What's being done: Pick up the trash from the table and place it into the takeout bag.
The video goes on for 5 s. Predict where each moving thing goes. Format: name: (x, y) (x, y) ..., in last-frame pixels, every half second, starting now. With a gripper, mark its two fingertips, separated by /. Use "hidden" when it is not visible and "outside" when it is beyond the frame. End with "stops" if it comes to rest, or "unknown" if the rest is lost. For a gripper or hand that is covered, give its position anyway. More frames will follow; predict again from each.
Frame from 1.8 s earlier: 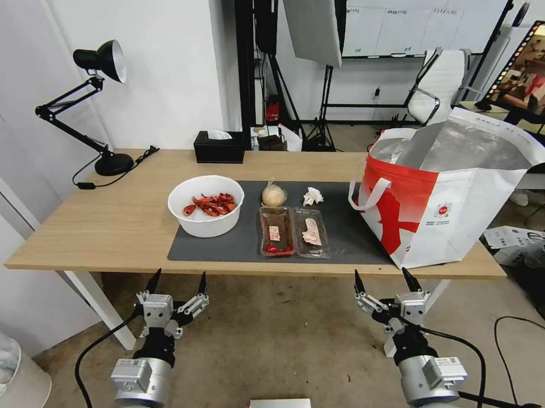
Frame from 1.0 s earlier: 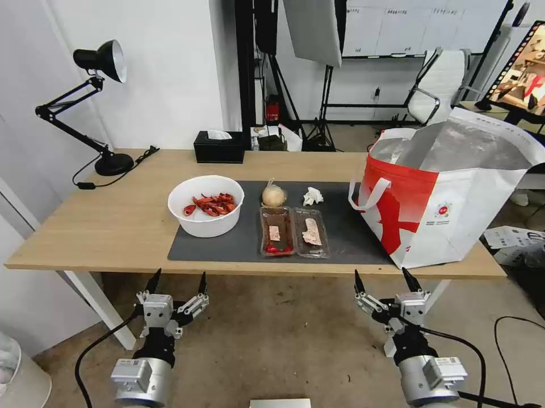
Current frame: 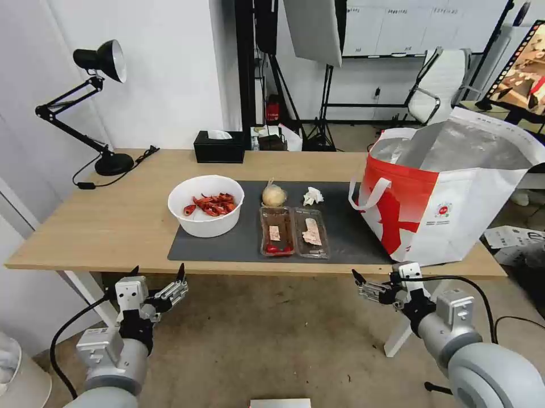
clear plastic clamshell container: (294, 232) (294, 232) (294, 232) (294, 232) (294, 232) (294, 232) (294, 231) (287, 229) (278, 228) stops
robot's left gripper: (136, 269)/(183, 265) (138, 270)/(185, 266) (139, 269)/(186, 266) (138, 272)/(185, 269) (131, 276)/(178, 273) (131, 277)/(178, 275) (129, 278)/(176, 275) (129, 278)/(177, 275) (128, 279)/(175, 275) (130, 276)/(177, 272) (141, 280)/(185, 273)
robot's right gripper: (394, 262)/(354, 271) (387, 248)/(349, 254) (378, 251)/(342, 252) (315, 259)/(301, 232) (300, 259)/(287, 230) (297, 260)/(284, 231) (301, 257)/(291, 227) (316, 233)/(300, 208) (291, 232)/(273, 208) (291, 184)/(266, 188) (273, 199)/(267, 204)

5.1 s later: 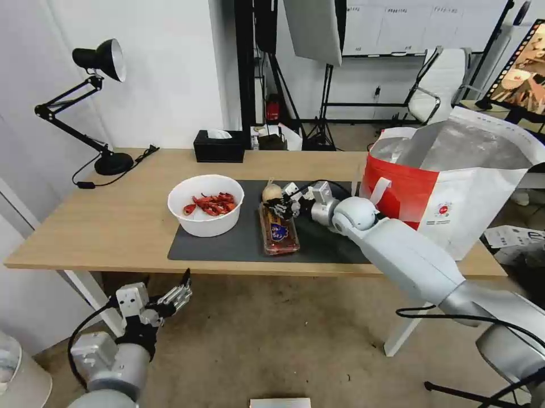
clear plastic clamshell container: (279, 229) (280, 229) (280, 229) (281, 229) (281, 229) (281, 229) (281, 229) (278, 210) (266, 176) (306, 83) (423, 77)
robot's left gripper: (146, 279)/(188, 270) (193, 244)/(219, 232) (225, 236)/(250, 228) (244, 234)/(266, 221) (255, 239)/(276, 226) (259, 239)/(276, 229) (270, 235)/(275, 232) (269, 228)/(269, 228) (257, 178)/(257, 178) (303, 82)/(303, 82) (416, 90)/(416, 90)
robot's right gripper: (269, 201)/(265, 204) (268, 208)/(268, 208) (268, 209)/(268, 209) (270, 210)/(270, 210) (270, 209)/(270, 209) (269, 210)/(269, 210) (270, 210)/(270, 210) (268, 198)/(268, 198) (325, 178)/(310, 178) (369, 239)/(331, 253) (407, 271)/(363, 278)

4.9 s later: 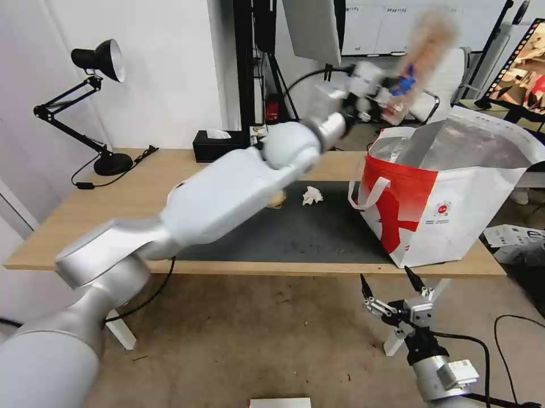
clear plastic clamshell container: (418, 67) (445, 117) (456, 149) hidden hidden hidden hidden hidden hidden hidden hidden
robot's left gripper: (406, 82)/(406, 82) (422, 124)/(423, 124) (415, 114)/(425, 130) (337, 99)/(367, 133) (187, 178)/(230, 204) (167, 265)/(210, 278) (167, 268)/(209, 281) (168, 269)/(211, 282) (169, 264)/(211, 277) (166, 267)/(208, 278) (161, 269)/(203, 278)
robot's right gripper: (407, 269)/(363, 277) (402, 272)/(358, 280) (397, 273)/(354, 282) (408, 262)/(362, 270) (404, 270)/(358, 276) (404, 291)/(359, 295) (400, 289)/(356, 294) (396, 287)/(354, 292) (358, 239)/(322, 251) (327, 201)/(295, 209) (321, 183)/(290, 181)

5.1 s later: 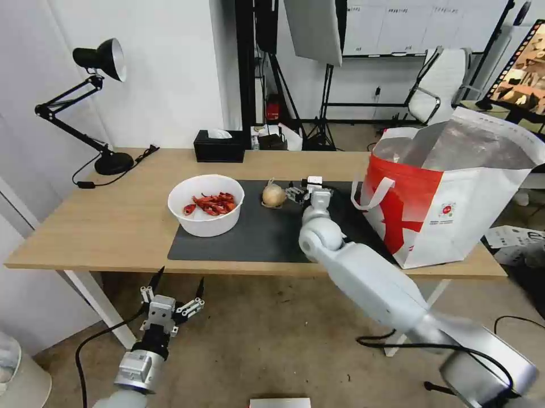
crumpled white tissue: hidden hidden hidden hidden hidden hidden hidden (325, 162) (388, 131) (434, 129) hidden
robot's left gripper: (162, 269)/(204, 279) (162, 269)/(203, 278) (161, 268)/(203, 278) (161, 270)/(203, 280) (162, 272)/(204, 282) (163, 272)/(205, 282) (164, 270)/(206, 281) (163, 273)/(205, 283) (164, 277)/(207, 287) (170, 281)/(213, 292) (171, 284)/(213, 296)
robot's right gripper: (324, 184)/(294, 182) (324, 184)/(295, 181) (330, 191)/(301, 188) (328, 196)/(299, 193) (325, 200)/(302, 197) (319, 193)/(311, 192) (320, 182)/(319, 182) (319, 167)/(318, 167) (386, 119)/(386, 119) (441, 146)/(440, 146) (452, 147)/(429, 142)

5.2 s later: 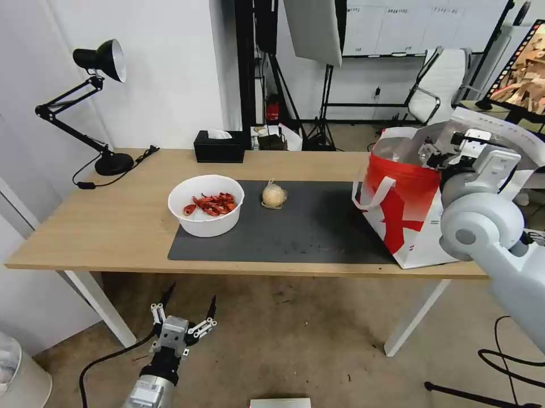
yellow onion: (273, 196) (273, 196) (273, 196) (273, 196) (273, 196) (273, 196) (273, 196) (273, 196) (273, 196) (277, 189) (298, 173)
robot's left gripper: (173, 285)/(215, 297) (167, 277)/(212, 288) (161, 273)/(208, 283) (166, 283)/(210, 293) (168, 283)/(211, 293) (167, 278)/(210, 289) (160, 281)/(204, 291) (160, 283)/(204, 295) (159, 280)/(203, 293) (155, 279)/(200, 291) (154, 277)/(200, 289)
robot's right gripper: (461, 146)/(428, 139) (422, 131)/(382, 126) (376, 203)/(340, 212) (391, 282)/(354, 288) (390, 285)/(352, 290) (355, 234)/(323, 247) (318, 180)/(289, 192) (286, 175)/(259, 183) (287, 185)/(260, 192) (282, 190)/(268, 195) (284, 167)/(282, 167)

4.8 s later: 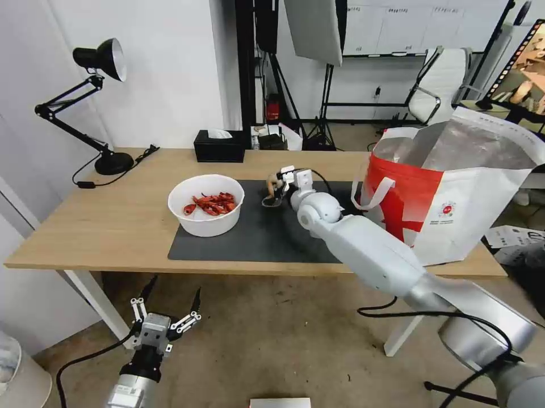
yellow onion: (279, 184) (326, 155) (383, 128) (442, 110) hidden hidden hidden hidden hidden hidden hidden
robot's left gripper: (154, 278)/(200, 289) (155, 274)/(201, 286) (156, 274)/(205, 286) (160, 279)/(209, 291) (167, 279)/(214, 294) (166, 278)/(213, 293) (157, 277)/(207, 289) (158, 277)/(207, 288) (162, 278)/(210, 289) (159, 276)/(207, 286) (144, 271)/(193, 277)
robot's right gripper: (279, 183)/(273, 184) (318, 139)/(315, 139) (379, 111)/(376, 111) (444, 116)/(441, 116) (444, 126)/(422, 126) (458, 128)/(409, 128) (398, 138)/(356, 139) (372, 222)/(336, 232) (391, 269)/(352, 275) (388, 274)/(350, 278) (388, 274)/(350, 278)

